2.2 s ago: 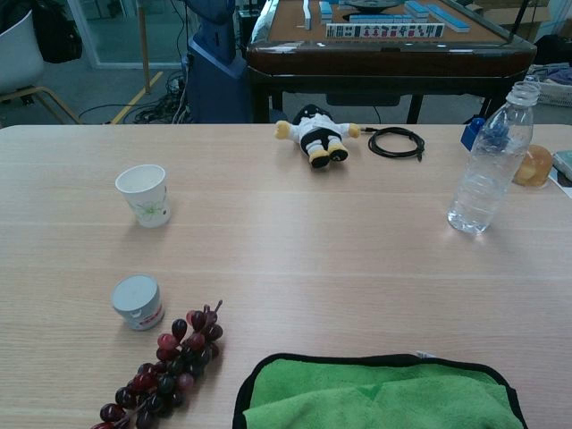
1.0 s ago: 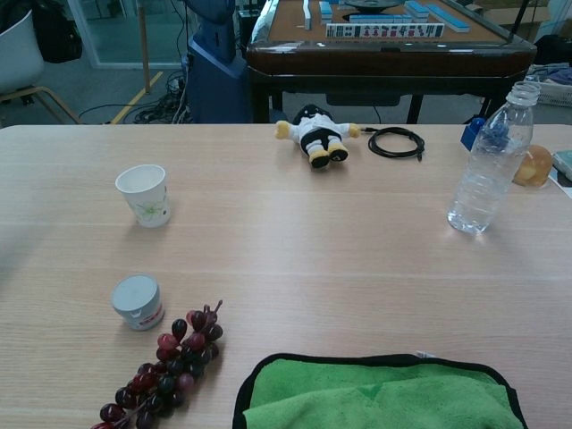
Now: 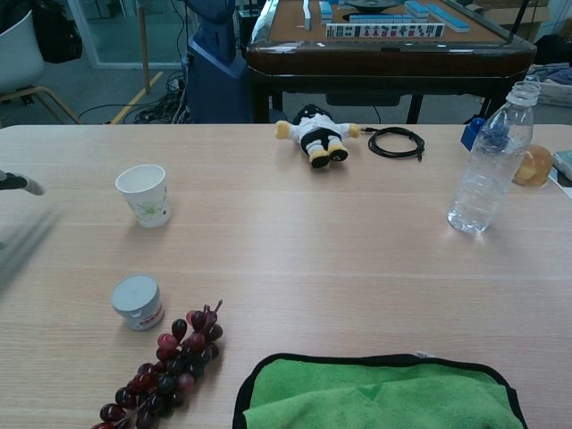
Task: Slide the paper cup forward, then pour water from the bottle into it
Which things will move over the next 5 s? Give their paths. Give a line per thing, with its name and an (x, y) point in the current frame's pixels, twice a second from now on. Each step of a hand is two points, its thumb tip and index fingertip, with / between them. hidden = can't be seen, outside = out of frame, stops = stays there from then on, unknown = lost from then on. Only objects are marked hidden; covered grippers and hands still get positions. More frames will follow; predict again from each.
white paper cup: (146, 195) (146, 195) (150, 194) (168, 194) (194, 194) (218, 195) (244, 195) (271, 197) (296, 201) (320, 206) (342, 211)
left robot hand: (4, 247)/(42, 191) (42, 239)/(79, 188) (78, 238)/(115, 188) (105, 237)/(143, 189) (134, 238)/(171, 189) (160, 245)/(198, 198) (188, 249)/(225, 203) (214, 252)/(251, 206) (238, 256)/(275, 210) (258, 258)/(298, 214) (273, 264)/(315, 218)

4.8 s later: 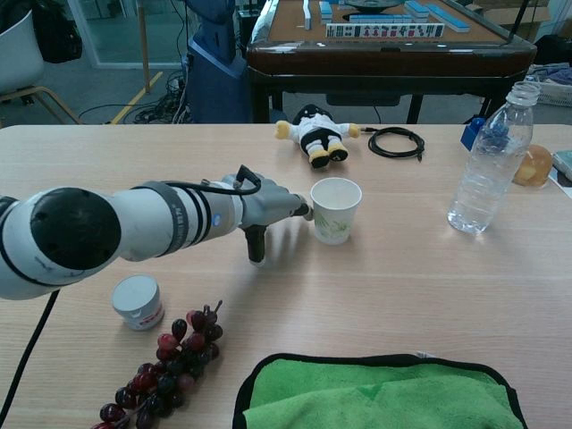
white paper cup: (335, 209) (353, 214) (358, 215) stops
left robot hand: (269, 263)/(311, 218) (278, 265)/(322, 217) (241, 245)/(284, 194) (113, 199)/(161, 139) (0, 204)/(47, 139) outside outside outside outside outside outside
right robot hand: outside outside outside outside outside outside outside outside (545, 172)/(531, 119) (515, 181)/(502, 128) (496, 189)/(485, 135)

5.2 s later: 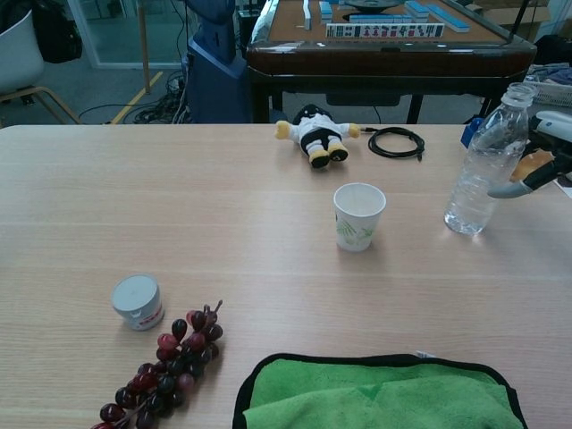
clear plastic water bottle: (489, 163) (477, 167) (470, 171) (469, 171) (468, 170) (459, 160) (450, 147) (433, 154) (422, 156) (419, 159) (423, 161)
right robot hand: (489, 193)/(478, 139) (474, 202)/(463, 147) (464, 208)/(453, 155) (455, 209)/(445, 161) (450, 202)/(448, 157) (443, 194)/(441, 146) (435, 184)/(431, 134) (429, 188)/(413, 133) (426, 186)/(396, 131) (428, 187)/(388, 137) (438, 184)/(392, 139)

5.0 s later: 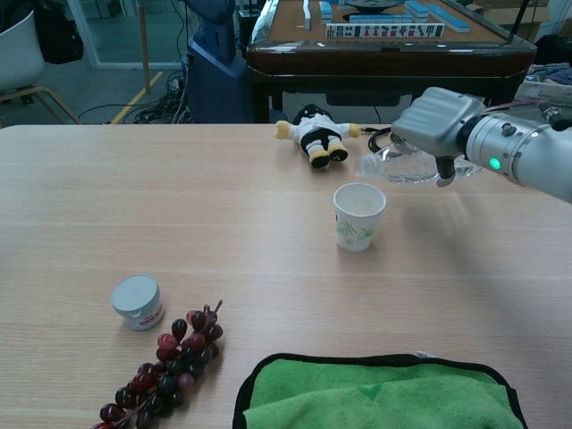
clear plastic water bottle: (423, 161) (427, 159) (430, 158) (428, 157) (425, 157) (425, 164) (411, 162) (420, 156) (433, 154) (438, 168) (437, 170)
right robot hand: (438, 184)/(392, 139) (447, 180)/(397, 141) (453, 177)/(399, 141) (453, 175)/(397, 141) (448, 176)/(395, 141) (437, 190)/(396, 143) (408, 194)/(392, 143) (405, 188)/(405, 139) (410, 184)/(419, 138) (415, 199)/(421, 152) (420, 209)/(416, 155)

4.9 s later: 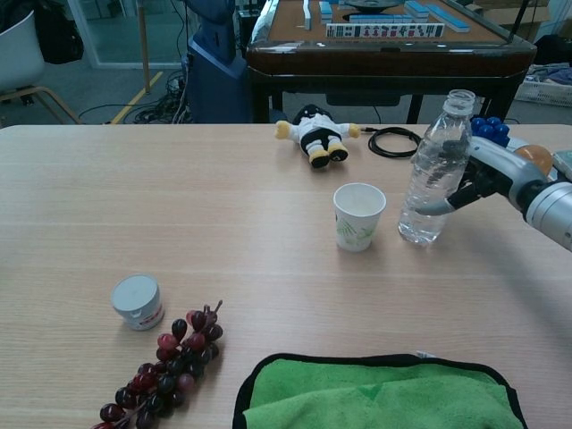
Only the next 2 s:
right robot hand: (416, 210)/(412, 158) (439, 204)/(432, 142) (514, 201)/(490, 118) outside outside

